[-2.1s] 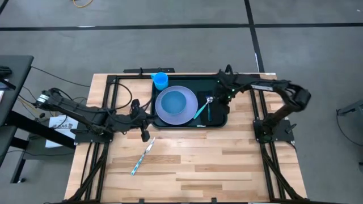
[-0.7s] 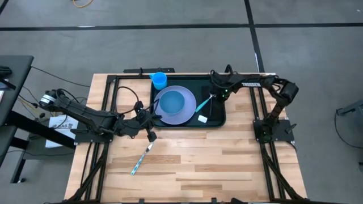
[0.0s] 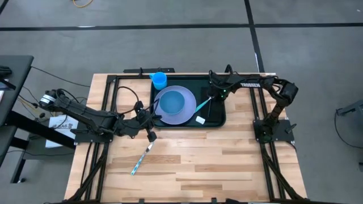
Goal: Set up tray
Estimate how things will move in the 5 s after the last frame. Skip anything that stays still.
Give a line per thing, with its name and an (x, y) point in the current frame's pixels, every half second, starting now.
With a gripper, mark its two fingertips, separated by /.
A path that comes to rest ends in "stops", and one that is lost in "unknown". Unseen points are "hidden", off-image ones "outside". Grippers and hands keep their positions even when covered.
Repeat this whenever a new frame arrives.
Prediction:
robot's right gripper: (215, 102)/(215, 102) (213, 100)/(214, 97) (212, 102)/(212, 94) (212, 101)/(212, 94) (214, 102)/(214, 94) (213, 100)/(213, 93) (212, 98)/(212, 93) (212, 96)/(212, 96) (212, 96)/(212, 96) (210, 100)/(210, 100) (207, 103)/(206, 99)

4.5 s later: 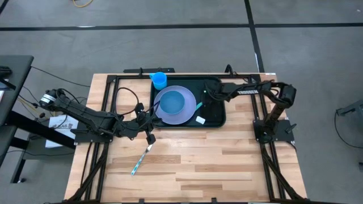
robot's left gripper: (162, 119)/(162, 119) (162, 119)/(162, 119) (162, 119)/(162, 119) (162, 119)/(162, 119) (162, 119)/(162, 119) (159, 115)/(159, 115) (147, 101)/(147, 101) (149, 106)/(149, 106) stops
robot's right gripper: (210, 100)/(210, 100) (207, 103)/(206, 99) (207, 102)/(206, 98) (205, 100)/(204, 97) (202, 96)/(202, 93) (211, 98)/(210, 95) (210, 87)/(210, 84) (204, 100)/(204, 97) (204, 105)/(202, 100) stops

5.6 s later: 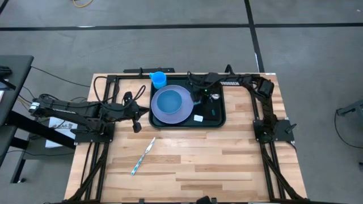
spoon with turquoise handle: (207, 100) (209, 99) (210, 100) (209, 97) (203, 92) (196, 99) (196, 124) (199, 137) (199, 138) (199, 137) (198, 135)
robot's left gripper: (150, 109)/(150, 109) (150, 109)/(150, 109) (150, 109)/(150, 109) (150, 110)/(150, 111) (153, 109)/(153, 109) (160, 112)/(160, 112) (173, 115)/(173, 116) (178, 125)/(178, 125) (180, 125)/(179, 127) (182, 125)/(179, 130) (186, 129)/(183, 134)
robot's right gripper: (202, 102)/(202, 101) (206, 102)/(205, 100) (208, 103)/(208, 101) (205, 101)/(204, 99) (201, 92)/(201, 90) (189, 91)/(189, 89) (195, 127)/(194, 125) (201, 139)/(200, 137) (201, 140)/(200, 138) (200, 139)/(200, 137) (200, 137)/(199, 134)

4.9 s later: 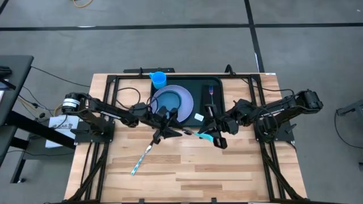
spoon with turquoise handle: (198, 135) (198, 135) (198, 135) (198, 135) (197, 133) (196, 126) (194, 120) (189, 110) (173, 98) (167, 101) (176, 107)
robot's left gripper: (186, 129)/(182, 134) (187, 127)/(184, 133) (189, 131)/(188, 133) (188, 134)/(188, 134) (188, 134)/(188, 134) (187, 134)/(187, 134) (185, 126)/(185, 126) (177, 111)/(177, 111) (158, 101)/(158, 101) (149, 102)/(149, 102) (158, 105)/(158, 105)
robot's right gripper: (200, 137)/(199, 134) (199, 137)/(199, 135) (199, 137)/(198, 135) (199, 138)/(198, 135) (196, 137)/(193, 130) (191, 134)/(188, 122) (187, 126)/(186, 114) (187, 117)/(188, 106) (187, 119)/(188, 108) (188, 126)/(188, 114) (187, 122)/(187, 111)

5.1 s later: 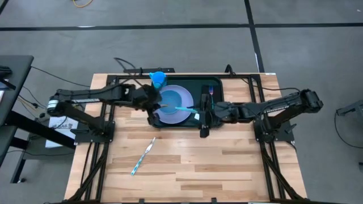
spoon with turquoise handle: (178, 108) (191, 122) (197, 121) (199, 116) (200, 110) (197, 95) (205, 84) (207, 92) (204, 100) stops
robot's left gripper: (160, 106)/(160, 106) (175, 118)/(175, 118) (180, 117)/(180, 117) (182, 115)/(182, 115) (181, 109)/(181, 109) (167, 84)/(167, 84) (175, 92)/(175, 92) (169, 105)/(169, 105) (168, 112)/(168, 112) stops
robot's right gripper: (187, 121)/(187, 109) (186, 123)/(186, 111) (185, 120)/(186, 108) (185, 113)/(185, 111) (185, 105)/(185, 105) (187, 87)/(187, 87) (202, 68)/(202, 68) (206, 79)/(206, 79) (204, 89)/(204, 89) stops

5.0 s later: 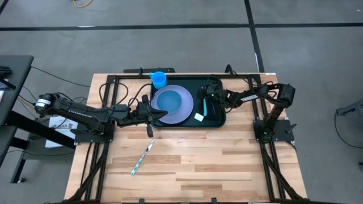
robot's left gripper: (168, 112)/(168, 112) (168, 112)/(168, 112) (168, 113)/(168, 113) (165, 116)/(165, 116) (147, 136)/(147, 136) (143, 156)/(143, 157) (142, 166)/(146, 169) (137, 157)/(141, 159) (138, 156)/(141, 159) (136, 157)/(142, 161) (136, 159)/(142, 164)
robot's right gripper: (204, 90)/(205, 90) (205, 90)/(206, 90) (207, 90)/(209, 90) (203, 94)/(204, 93) (207, 109)/(208, 107) (206, 114)/(206, 112) stops

